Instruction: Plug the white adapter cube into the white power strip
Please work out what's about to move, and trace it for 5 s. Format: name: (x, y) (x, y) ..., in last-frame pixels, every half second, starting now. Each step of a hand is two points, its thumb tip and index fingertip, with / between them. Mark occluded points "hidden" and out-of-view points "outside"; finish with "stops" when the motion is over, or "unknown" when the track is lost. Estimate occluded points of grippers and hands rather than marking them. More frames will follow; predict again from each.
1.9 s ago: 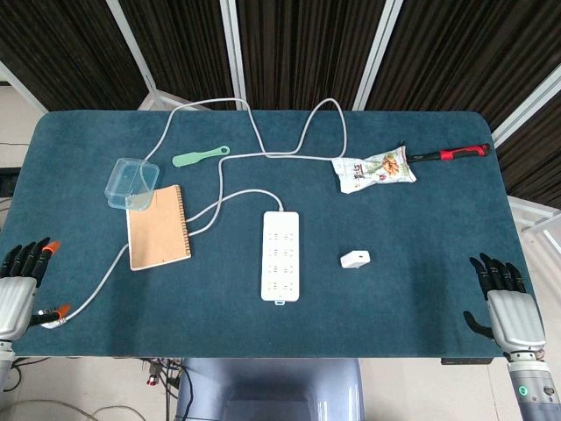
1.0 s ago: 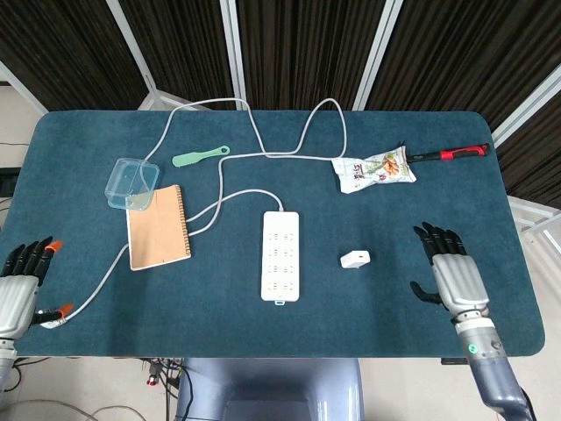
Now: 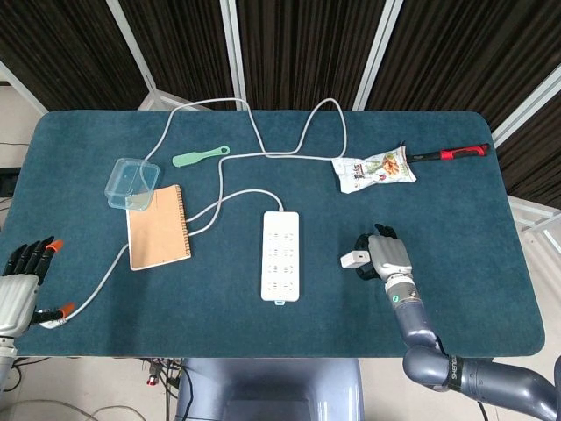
white adapter cube: (355, 260) (354, 259) (343, 252) (325, 246) (313, 243) (310, 244) (302, 247) (298, 248) stops
right robot hand: (358, 269)/(356, 248) (358, 268)/(357, 249) (348, 260)/(347, 241) (330, 255)/(327, 235) (316, 254)/(315, 233) (312, 255)/(314, 235) (304, 257)/(309, 237) (299, 258)/(304, 239) stops

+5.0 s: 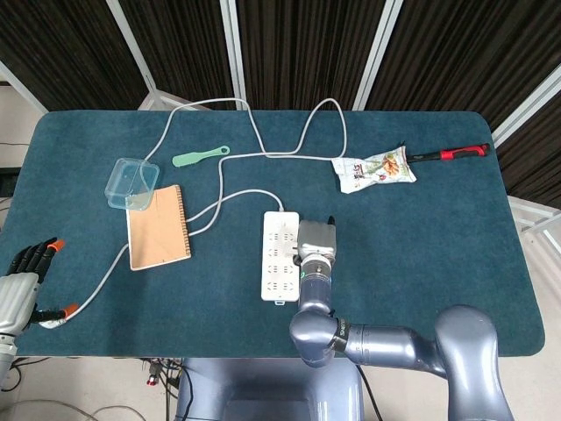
right robot hand: (295, 258)/(300, 239) (294, 258)/(299, 239) (292, 259)/(296, 239) (287, 262)/(292, 239) (289, 267)/(293, 231) (294, 258)/(296, 225) (298, 238)/(298, 223) (289, 238)/(286, 228) (278, 249)/(273, 232) (275, 258)/(268, 236) (273, 257)/(266, 239)

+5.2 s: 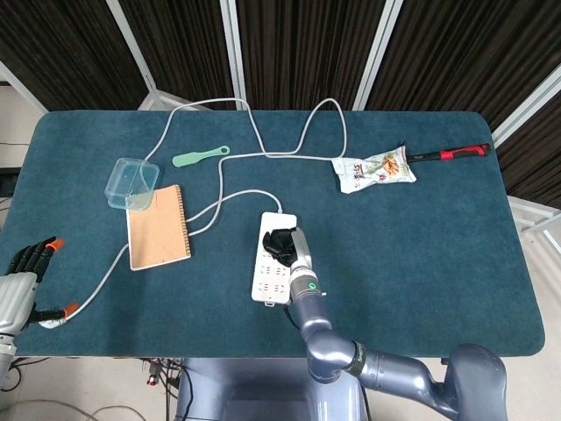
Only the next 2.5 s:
right robot hand: (272, 255)/(265, 240) (269, 254)/(262, 239) (266, 254)/(259, 238) (264, 255)/(257, 239) (265, 242)/(260, 230) (350, 247)/(360, 196)

